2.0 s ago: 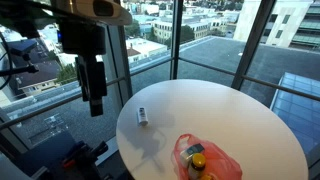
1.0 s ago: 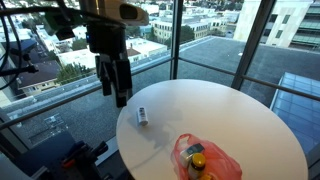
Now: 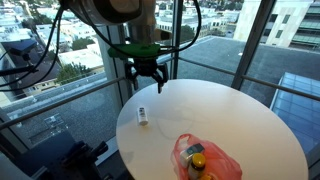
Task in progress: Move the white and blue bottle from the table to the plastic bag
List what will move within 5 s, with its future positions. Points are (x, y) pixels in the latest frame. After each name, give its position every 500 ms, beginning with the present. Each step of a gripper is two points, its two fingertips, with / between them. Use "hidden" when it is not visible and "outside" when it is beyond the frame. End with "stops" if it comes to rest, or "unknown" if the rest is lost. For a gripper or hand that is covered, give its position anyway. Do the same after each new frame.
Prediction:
gripper: (159, 93)/(137, 90) (159, 94)/(137, 91) (158, 97)/(137, 95) (158, 97)/(140, 97) (156, 103)/(140, 102) (155, 106)/(139, 106) (154, 107)/(138, 108) (153, 109)/(138, 110) (152, 109)/(137, 112) (151, 112)/(137, 114) (148, 114)/(140, 115)

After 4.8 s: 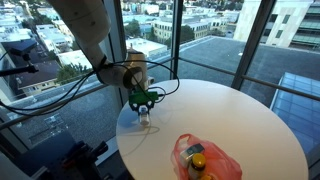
white and blue bottle: (144, 116) (146, 114) (152, 114) (158, 115) (164, 121) (167, 126) (167, 128) (167, 131) (172, 140) (182, 158) (192, 177)
gripper: (149, 114)/(139, 115) (150, 112)/(142, 113) (157, 108)/(148, 109) (165, 113)/(155, 113) (173, 118)/(161, 115) (177, 125)/(165, 120) (176, 126)/(164, 120) (177, 128)/(164, 122) (182, 138)/(169, 130) (196, 160)/(183, 148) (209, 178)/(195, 164)

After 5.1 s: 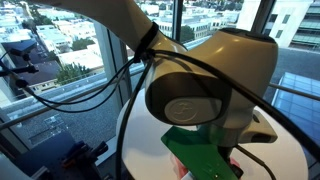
white and blue bottle: (193, 178) hidden (206, 178) (208, 170) (211, 171) (213, 175) (211, 174) (211, 167) stops
gripper: outside/(196, 166) outside/(198, 175) outside/(202, 172) (222, 170)/(208, 158) (228, 169)/(214, 157) (228, 176)/(214, 164) (223, 175)/(210, 164) (230, 173)/(206, 153) (224, 155)/(200, 137) (212, 130)/(191, 116) (195, 104)/(178, 94)

